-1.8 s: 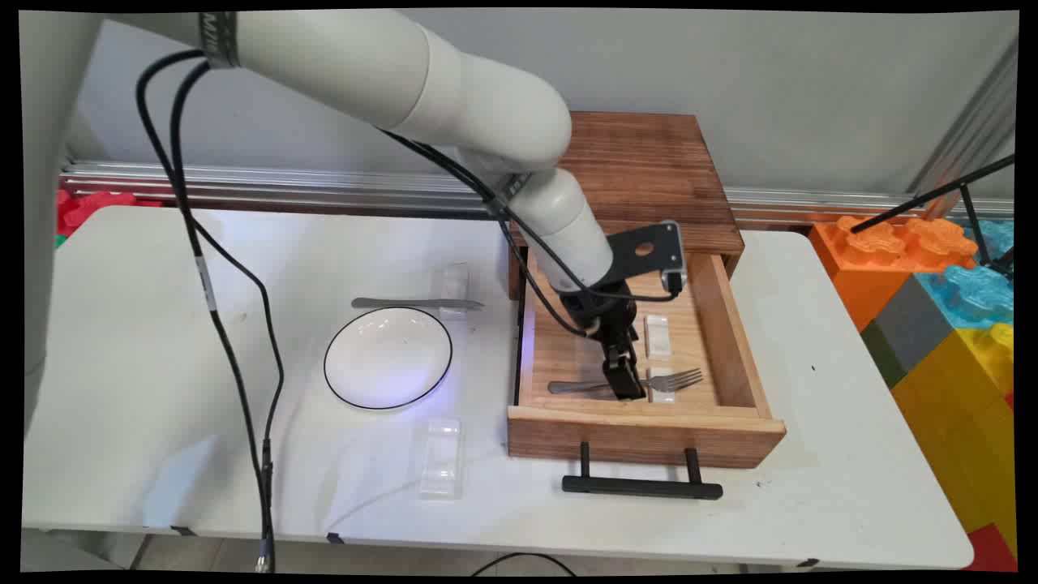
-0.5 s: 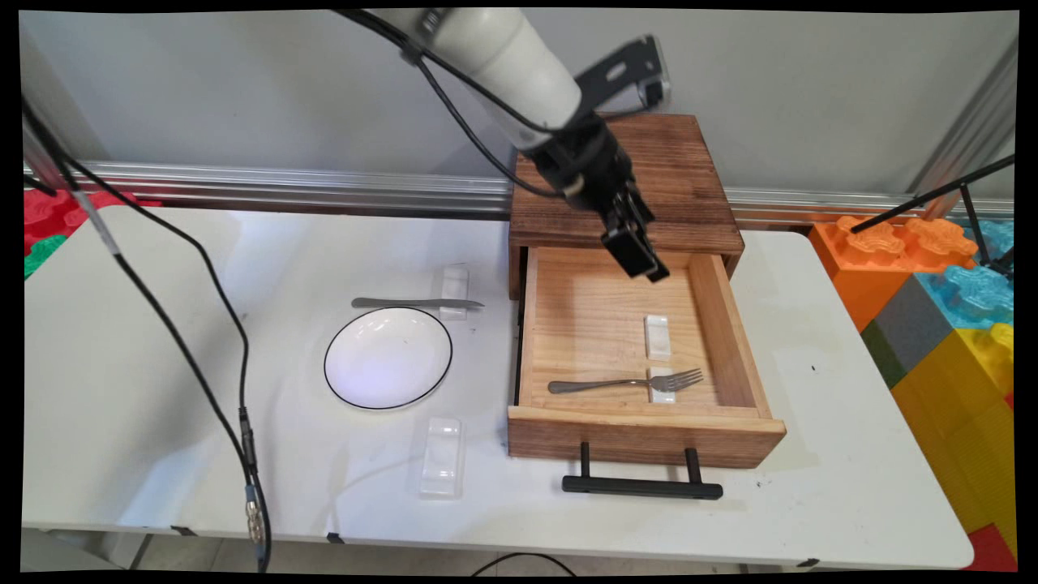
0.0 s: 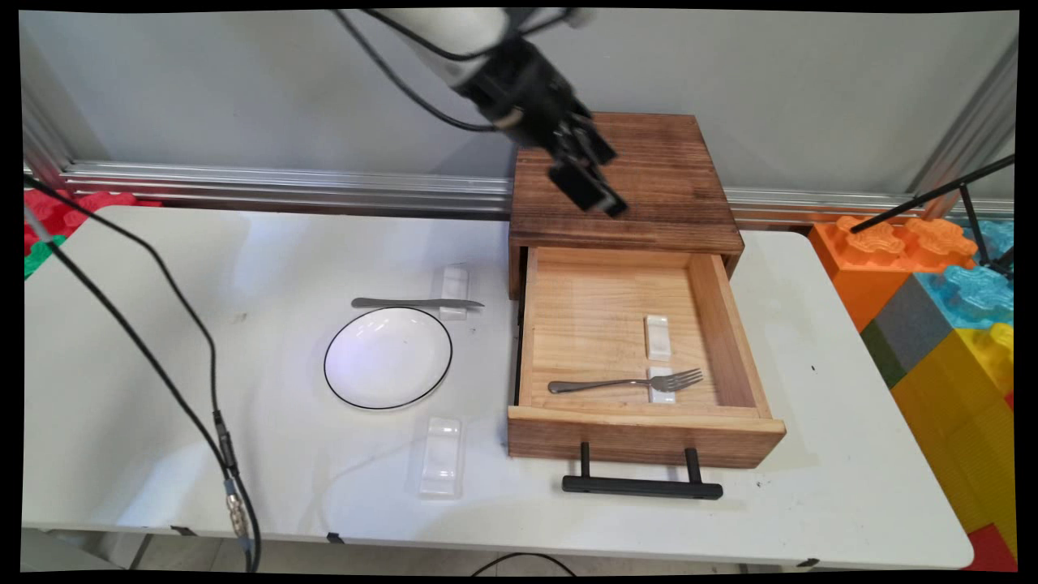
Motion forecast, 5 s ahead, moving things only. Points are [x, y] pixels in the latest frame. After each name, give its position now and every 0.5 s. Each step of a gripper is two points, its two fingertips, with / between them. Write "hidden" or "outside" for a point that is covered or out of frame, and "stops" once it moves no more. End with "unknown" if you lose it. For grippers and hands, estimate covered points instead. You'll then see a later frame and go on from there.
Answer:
black robot gripper: [618, 209]/[607, 157] [514, 187]/[516, 141] [433, 200]/[439, 157] [414, 227]/[421, 186] [400, 251]/[407, 211] [399, 262]/[408, 223] [398, 272]/[408, 235] [398, 282]/[409, 247] [402, 293]/[413, 259] [407, 300]/[418, 266] [410, 301]/[420, 272]

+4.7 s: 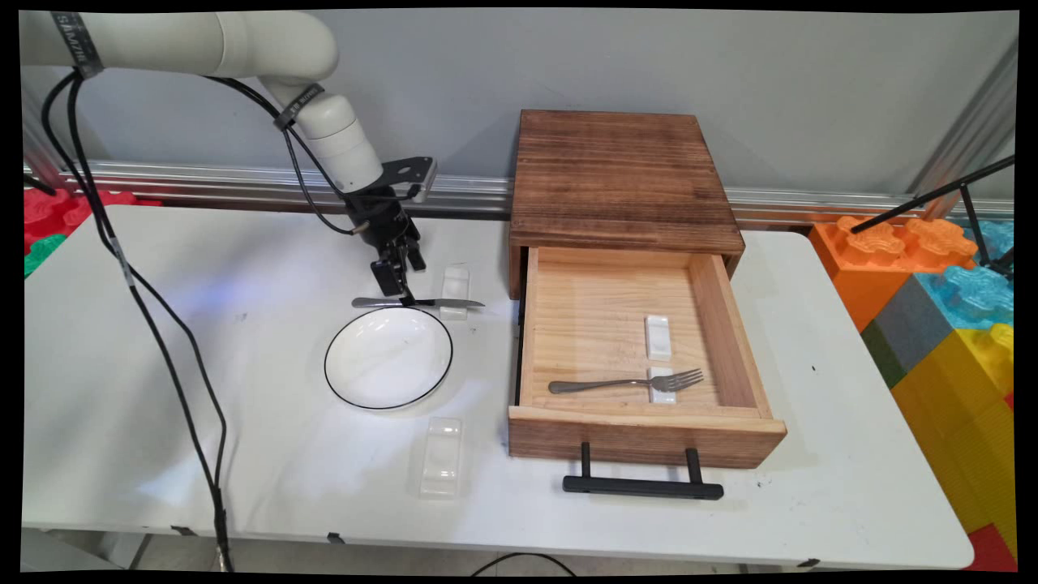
silver table knife: [418, 303] [418, 297] [418, 291] [416, 288] [412, 265] [403, 223] [410, 181] [478, 179] [548, 213] [601, 253] [628, 281]
black robot gripper: [409, 302]/[420, 268] [412, 300]/[420, 275] [415, 298]/[420, 283] [414, 296]/[418, 284] [411, 273]/[414, 262] [402, 232]/[406, 221] [410, 191]/[414, 179] [475, 190]/[477, 176] [546, 225]/[547, 210] [599, 264]/[598, 250] [626, 291]/[625, 278]

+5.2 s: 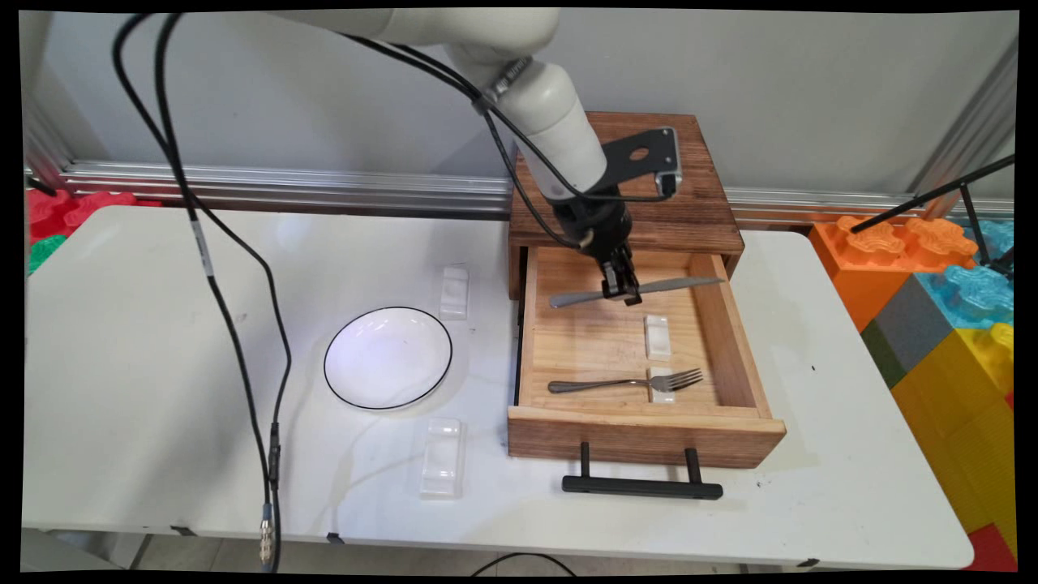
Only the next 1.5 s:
silver table knife: [636, 290] [635, 304] [634, 318] [633, 331]
black robot gripper: [634, 300]/[633, 287] [635, 312]/[633, 300] [635, 324]/[634, 314] [636, 336]/[634, 326]

